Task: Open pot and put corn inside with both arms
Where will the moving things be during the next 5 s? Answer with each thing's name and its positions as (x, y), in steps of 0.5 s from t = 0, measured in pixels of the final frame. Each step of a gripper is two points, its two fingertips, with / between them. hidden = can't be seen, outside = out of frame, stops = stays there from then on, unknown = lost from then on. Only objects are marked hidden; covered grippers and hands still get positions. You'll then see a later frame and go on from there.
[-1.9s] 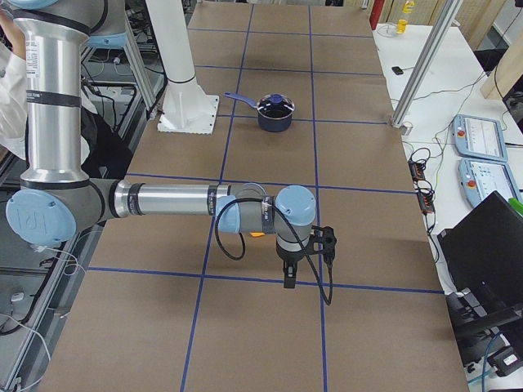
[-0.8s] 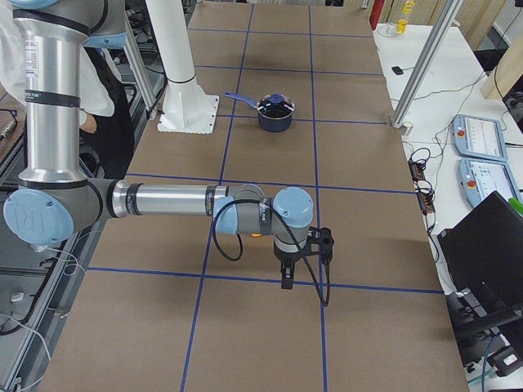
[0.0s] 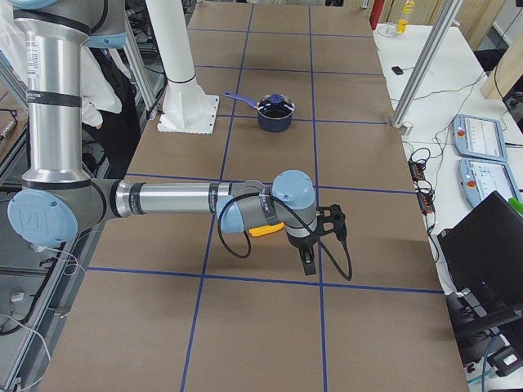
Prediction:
robot's left gripper: outside outside (315, 8)/(311, 14) (304, 40)/(303, 48) (287, 67)/(287, 76) (282, 86)/(281, 97) (275, 93)/(274, 105) (272, 96)/(270, 107) stops
robot's right gripper: (304, 241)/(310, 270) (311, 233)/(317, 261) (318, 215)/(322, 242) (319, 211)/(321, 237) (318, 211)/(321, 237) (317, 212)/(319, 238) stops

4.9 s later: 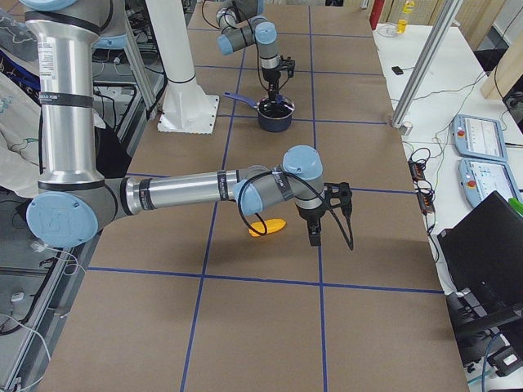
glass lid with blue knob: (275, 105) (277, 98) (280, 83) (285, 54) (288, 38) (287, 39) (285, 46) stops
robot's left gripper: (276, 97)/(273, 108) (277, 97)/(275, 105) (278, 76)/(275, 84) (286, 48)/(281, 55) (292, 29)/(286, 36) (289, 33)/(283, 38) (285, 41)/(280, 45) (286, 43)/(281, 47) (288, 41)/(281, 47) (297, 31)/(290, 36) (303, 21)/(296, 27)
robot's right gripper: (315, 215)/(317, 242) (315, 215)/(317, 242) (315, 214)/(317, 240) (314, 195)/(314, 219) (290, 179)/(289, 200) (266, 190)/(266, 211) (262, 196)/(265, 216) (264, 195)/(268, 215) (265, 195)/(269, 215) (271, 197)/(275, 216) (270, 211)/(275, 230)

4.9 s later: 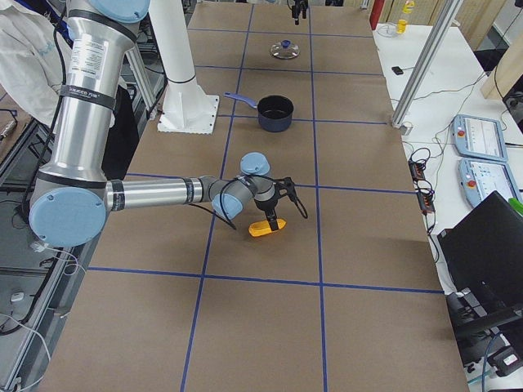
yellow corn cob: (267, 227) (267, 228) (267, 229) (271, 223) (282, 205) (294, 187) (293, 161) (286, 131) (279, 101) (276, 106) (275, 113)
robot's left gripper: (302, 22)/(295, 28) (303, 20)/(297, 25) (304, 19)/(297, 25) (304, 19)/(297, 25) (304, 19)/(297, 25) (304, 9)/(300, 15) outside outside stops
robot's right gripper: (270, 209)/(275, 229) (271, 220)/(275, 238) (273, 221)/(276, 233) (273, 221)/(276, 234) (274, 219)/(277, 227) (295, 189)/(297, 198) (312, 137)/(313, 145) (300, 105)/(300, 112) (285, 99)/(284, 105) (280, 98)/(279, 108) (301, 92)/(300, 106)

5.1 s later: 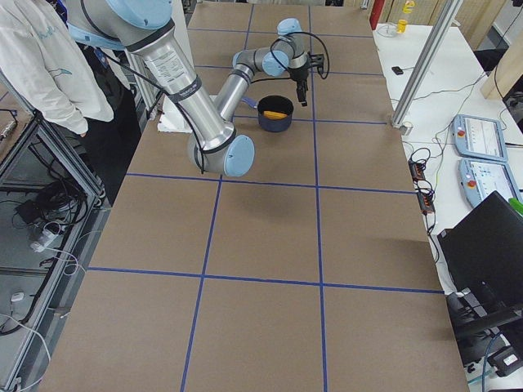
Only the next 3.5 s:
robot's right gripper: (306, 93)/(306, 107) (343, 129)/(349, 146) (335, 195)/(342, 217) (301, 244)/(303, 270) (295, 249)/(296, 275) (298, 252)/(300, 279) stops

